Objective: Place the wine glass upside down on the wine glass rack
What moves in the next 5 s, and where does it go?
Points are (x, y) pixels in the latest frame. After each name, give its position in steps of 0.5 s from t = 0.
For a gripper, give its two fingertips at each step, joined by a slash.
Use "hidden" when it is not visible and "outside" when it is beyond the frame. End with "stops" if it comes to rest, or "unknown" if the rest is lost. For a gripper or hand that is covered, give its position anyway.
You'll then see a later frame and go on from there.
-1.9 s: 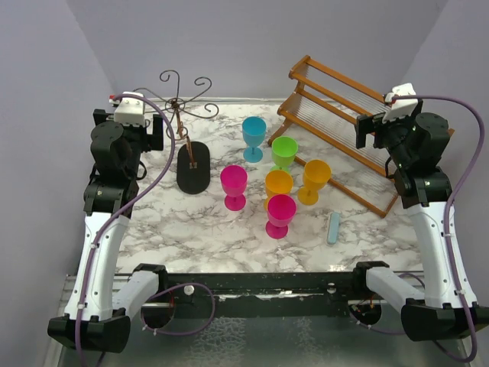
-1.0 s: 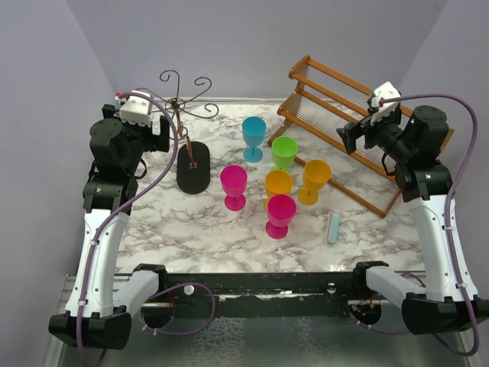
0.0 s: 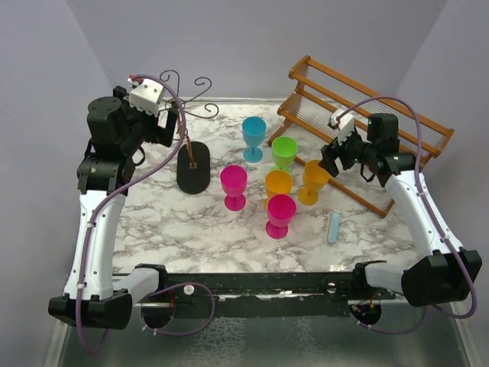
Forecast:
orange wine glass: (314, 180) (314, 180) (314, 180) (316, 176) (326, 164) (322, 131) (301, 97) (289, 97) (287, 101) (287, 101) (285, 106)
robot's left gripper: (142, 106)/(175, 120) (142, 106)/(174, 122) (141, 106)/(173, 122) (140, 106)/(172, 121) (136, 101)/(170, 114) (145, 83)/(180, 95) (188, 73)/(216, 86) (228, 88)/(246, 94) (242, 102)/(252, 104) (248, 104)/(252, 105) (253, 107)/(253, 107)
robot's right gripper: (319, 163)/(335, 147) (318, 171)/(326, 165) (320, 171)/(323, 167) (323, 165)/(324, 164) (334, 150)/(336, 149) (337, 118)/(338, 116) (319, 80)/(321, 79) (309, 81)/(309, 80) (307, 87)/(308, 86) stops

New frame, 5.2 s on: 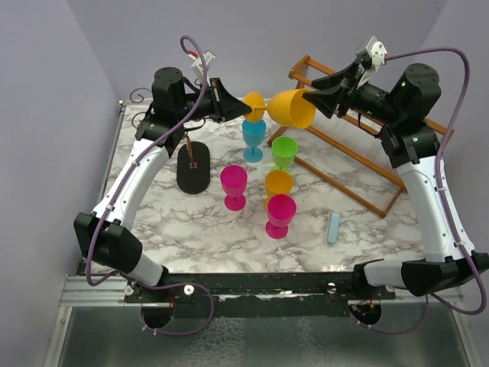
orange wine glass: (284, 108) (223, 83) (118, 60) (74, 92) (91, 111) (129, 128) (144, 121) (151, 119) (157, 111) stops
robot's left gripper: (250, 107)/(250, 107) (191, 70)/(191, 70) (69, 54)/(71, 54) (40, 93)/(41, 93) (75, 105)/(75, 105) (108, 105)/(108, 105) (128, 94)/(128, 95) (140, 94)/(140, 95) (143, 86)/(144, 86) (136, 83)/(136, 83) (132, 86)/(132, 87)
robot's right gripper: (305, 93)/(312, 81) (314, 97)/(337, 71) (298, 154)/(308, 126) (296, 163)/(303, 134) (295, 166)/(302, 138) stops

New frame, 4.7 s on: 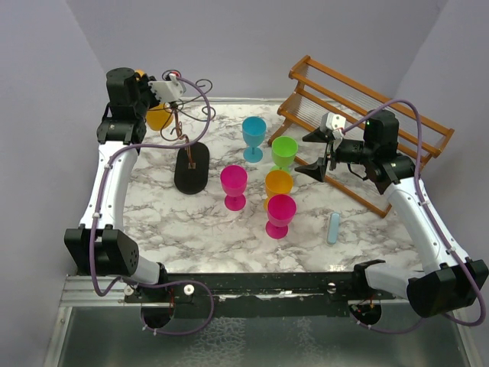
orange wine glass: (154, 108) (154, 113) (153, 117) (152, 120) stops
robot's left gripper: (134, 84)/(134, 85) (133, 90)/(133, 91) (135, 95)/(136, 96) (136, 96)/(139, 100) (134, 91)/(140, 103) (135, 90)/(142, 104) (140, 76)/(161, 99) (144, 82)/(176, 99) (148, 92)/(179, 107) stops
robot's right gripper: (295, 168)/(302, 139) (295, 168)/(302, 139) (295, 168)/(302, 140) (295, 168)/(302, 140) (295, 169)/(302, 140) (295, 169)/(302, 141) (295, 169)/(300, 142) (283, 174)/(289, 157) (282, 178)/(287, 168) (282, 176)/(283, 174) (279, 164)/(279, 163)

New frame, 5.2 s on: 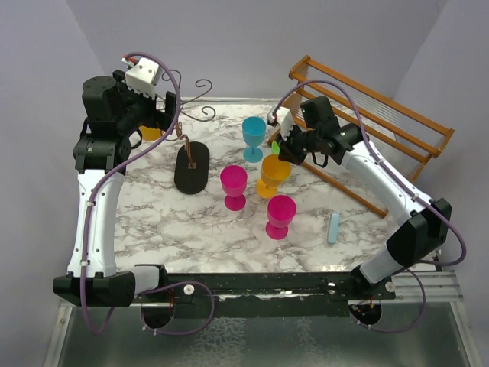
orange wine glass: (273, 175) (276, 147) (272, 111) (268, 107) (268, 108) (259, 107) (223, 88) (172, 62) (132, 44) (135, 57) (147, 80)
robot's left gripper: (146, 93)/(178, 107) (150, 95)/(180, 107) (192, 88)/(215, 97) (220, 100)/(231, 103) (232, 108)/(234, 109) (231, 110)/(231, 110) (187, 84)/(188, 84) (130, 62)/(131, 62) (94, 42)/(95, 42) (115, 48)/(115, 49) (133, 64)/(134, 65)
robot's right gripper: (278, 158)/(279, 157) (287, 135)/(288, 133) (291, 92)/(292, 91) (288, 90)/(290, 88) (287, 91)/(288, 89) (282, 102)/(291, 88) (292, 112)/(312, 83) (283, 165)/(294, 136) (281, 184)/(291, 157) (288, 179)/(300, 151) (288, 179)/(300, 152)

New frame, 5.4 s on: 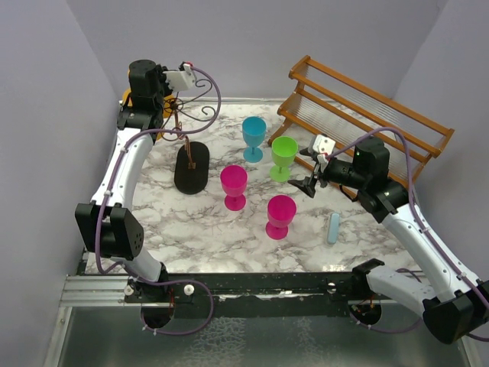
orange wine glass: (157, 99) (169, 96) (176, 97) (182, 97) (186, 93) (188, 89) (185, 89) (183, 94) (178, 100) stops
robot's left gripper: (142, 74)/(142, 75) (151, 75)/(152, 75) (158, 76)/(159, 77) (163, 75)/(163, 76) (167, 72)/(168, 72) (167, 68)/(168, 68) (165, 69)/(165, 70) (164, 73)/(165, 75) (163, 73)/(166, 77) (162, 72)/(167, 79) (158, 66)/(167, 82)

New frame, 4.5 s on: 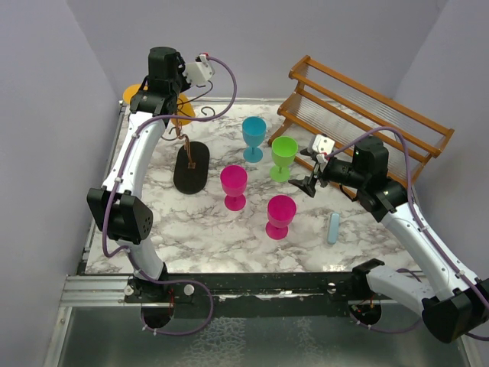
pink wine glass: (280, 215) (280, 215) (280, 215) (280, 215) (280, 215) (280, 215) (280, 215) (280, 215) (280, 215) (275, 203) (277, 161)
robot's left gripper: (162, 72)/(167, 79) (158, 66)/(167, 82) (152, 70)/(162, 86) (148, 74)/(158, 90) (141, 72)/(156, 88) (122, 73)/(160, 88) (128, 92)/(164, 106) (130, 96)/(166, 110) (134, 89)/(168, 103) (143, 72)/(177, 86) (172, 56)/(202, 68)
robot's right gripper: (289, 179)/(300, 152) (289, 179)/(300, 152) (289, 180)/(300, 152) (289, 180)/(300, 152) (289, 178)/(300, 152) (289, 171)/(298, 149) (284, 198)/(287, 178) (278, 202)/(279, 194) (278, 198)/(278, 196) (275, 189)/(275, 187) (281, 145)/(282, 143)

